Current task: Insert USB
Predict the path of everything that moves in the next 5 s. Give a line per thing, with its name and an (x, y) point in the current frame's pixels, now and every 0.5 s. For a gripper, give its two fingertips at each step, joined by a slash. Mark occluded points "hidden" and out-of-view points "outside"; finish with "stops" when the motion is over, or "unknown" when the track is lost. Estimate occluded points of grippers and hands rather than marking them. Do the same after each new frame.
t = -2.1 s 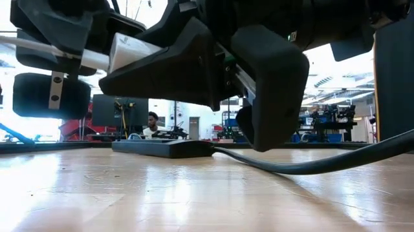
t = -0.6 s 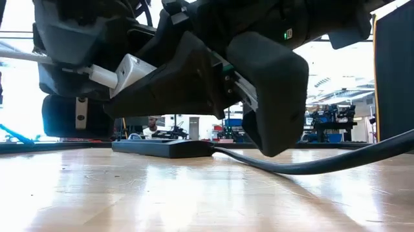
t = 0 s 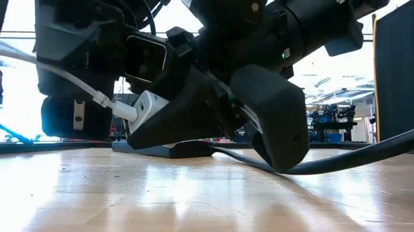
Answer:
white USB wall charger: (153, 117) (158, 131) (160, 134) (151, 126) (152, 94) (153, 62) (166, 59) (166, 52) (163, 48) stops
white USB cable: (70, 77) (81, 108) (71, 107) (71, 99) (65, 65) (59, 31) (67, 58) (67, 72) (87, 87) (109, 95) (117, 101)
robot's left gripper: (61, 85)/(61, 65) (118, 46)/(116, 31) (142, 32)/(140, 26) (114, 37)/(112, 36) (102, 60)/(102, 60) (96, 56)/(96, 56) (112, 62)/(112, 62) (125, 60)/(123, 54) (145, 66)/(144, 57) (169, 59)/(169, 49) (171, 60)/(173, 52)
robot's right gripper: (126, 131)/(123, 116) (134, 146)/(131, 131) (135, 146)/(133, 133) (131, 135)/(132, 125) (123, 77)/(127, 75) (139, 45)/(139, 50) (154, 42)/(153, 47) (154, 35)/(154, 40) (152, 30)/(152, 35) stops

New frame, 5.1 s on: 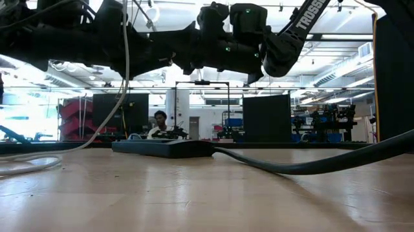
white USB wall charger: (163, 48) (164, 50) (164, 54) (163, 67) (160, 82) (161, 98) (165, 110) (167, 109) (167, 104) (167, 101) (165, 99)
white USB cable: (119, 102) (118, 101) (122, 103) (123, 107) (120, 112) (120, 120) (121, 127) (117, 127) (113, 126) stops
robot's left gripper: (171, 61)/(172, 53) (171, 59)/(172, 53) (170, 64)/(171, 60) (167, 80)/(169, 76) (161, 96)/(164, 93) (160, 109)/(163, 105) (163, 126)/(167, 124) (167, 119)/(170, 117) (168, 118)/(170, 115) (170, 114)/(171, 111) (170, 115)/(170, 114)
robot's right gripper: (151, 32)/(150, 38) (151, 34)/(150, 39) (151, 36)/(150, 43) (149, 49)/(150, 57) (150, 73)/(152, 80) (152, 85)/(154, 91) (169, 121)/(171, 125) (175, 126)/(177, 129) (168, 92)/(168, 98) (164, 83)/(163, 89) (164, 85)/(164, 86)

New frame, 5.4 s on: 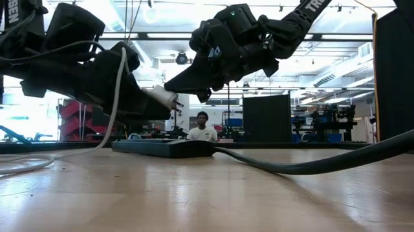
white USB wall charger: (164, 98) (158, 120) (153, 142) (159, 126) (167, 119) (166, 115) (192, 117) (206, 128) (204, 136) (207, 135) (182, 84)
white USB cable: (110, 127) (106, 127) (102, 127) (91, 119) (100, 121) (107, 119) (118, 119) (118, 116) (122, 115) (126, 115) (134, 119)
robot's left gripper: (171, 112)/(171, 108) (176, 97)/(177, 90) (178, 88)/(178, 84) (177, 55)/(177, 55) (172, 42)/(172, 42) (178, 32)/(178, 32) (181, 34)/(181, 34) (181, 34)/(181, 34) (181, 31)/(181, 31) (181, 32)/(181, 32) (170, 35)/(169, 30)
robot's right gripper: (165, 87)/(165, 87) (167, 94)/(167, 94) (168, 99)/(168, 100) (167, 96)/(167, 99) (166, 99)/(168, 104) (162, 94)/(166, 102) (164, 85)/(163, 99) (176, 108)/(175, 118) (183, 123)/(183, 127) (182, 124)/(182, 124) (160, 69)/(160, 69)

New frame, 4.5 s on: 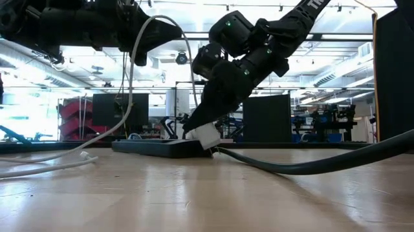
white USB wall charger: (207, 135) (182, 84) (175, 34) (166, 17) (179, 39) (181, 43) (184, 46) (184, 48) (181, 48) (179, 48) (169, 44)
white USB cable: (126, 115) (134, 119) (135, 116) (155, 124) (139, 132) (143, 136) (147, 140) (150, 142) (150, 143) (149, 144) (146, 145)
robot's left gripper: (181, 32)/(181, 32) (170, 35)/(169, 30) (145, 55)/(138, 48) (149, 43)/(145, 33) (151, 69)/(154, 66) (172, 60)/(180, 61) (175, 58)/(189, 61) (178, 55)/(191, 56) (180, 56)/(190, 57) (180, 56)/(187, 58) (172, 49)/(179, 50)
robot's right gripper: (182, 124)/(182, 124) (160, 69)/(160, 69) (158, 8)/(158, 8) outside (166, 22)/(166, 22) (175, 30)/(175, 30) (177, 32)/(177, 32) (174, 34)/(174, 34) (171, 36)/(171, 36) (169, 37)/(169, 37) (157, 23)/(164, 29)

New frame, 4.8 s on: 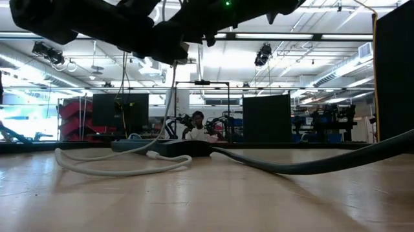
white USB wall charger: (177, 48) (154, 43) (127, 55) (147, 74) (171, 95) (168, 105) (131, 94) (121, 89) (145, 94) (166, 102) (160, 107)
white USB cable: (149, 145) (139, 146) (124, 149) (128, 141) (131, 139) (128, 139) (111, 125) (96, 122) (108, 135) (124, 146) (120, 146)
robot's left gripper: (177, 52)/(184, 54) (155, 45)/(161, 44) (132, 63)/(134, 57) (151, 78)/(154, 74) (177, 102)/(182, 100) (166, 118)/(171, 118) (144, 95)/(146, 93) (110, 93)/(111, 91) (157, 89)/(159, 88) (171, 109)/(173, 108) (161, 114)/(163, 114)
robot's right gripper: (160, 27)/(165, 32) (159, 26)/(165, 32) (189, 90)/(193, 91) (178, 128)/(181, 128) (166, 118)/(168, 120) (171, 122)/(172, 124) (171, 123)/(174, 123) (170, 117)/(175, 117) (186, 134)/(196, 133) (183, 151)/(195, 150) (181, 151)/(192, 150)

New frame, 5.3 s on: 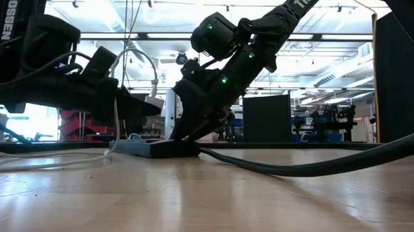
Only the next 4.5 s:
white USB wall charger: (153, 107) (170, 95) (178, 96) (180, 97) (184, 95) (187, 109) (186, 120) (185, 122) stops
white USB cable: (115, 146) (128, 147) (133, 145) (135, 145) (138, 144) (142, 147) stops
black power strip: (154, 148) (156, 148) (161, 148) (169, 147) (175, 147) (174, 148) (171, 148) stops
robot's left gripper: (157, 111)/(159, 111) (175, 95)/(177, 94) (181, 98)/(185, 97) (184, 99)/(186, 98) (187, 95)/(189, 95) (190, 112)/(196, 110) (183, 120)/(190, 119) (181, 129)/(188, 129) (182, 134)/(188, 135) (181, 134)/(188, 135)
robot's right gripper: (178, 149)/(190, 150) (183, 152)/(194, 152) (195, 155)/(203, 153) (211, 151)/(217, 148) (216, 151)/(221, 149) (211, 150)/(218, 148) (206, 147)/(213, 145) (203, 145)/(210, 143) stops

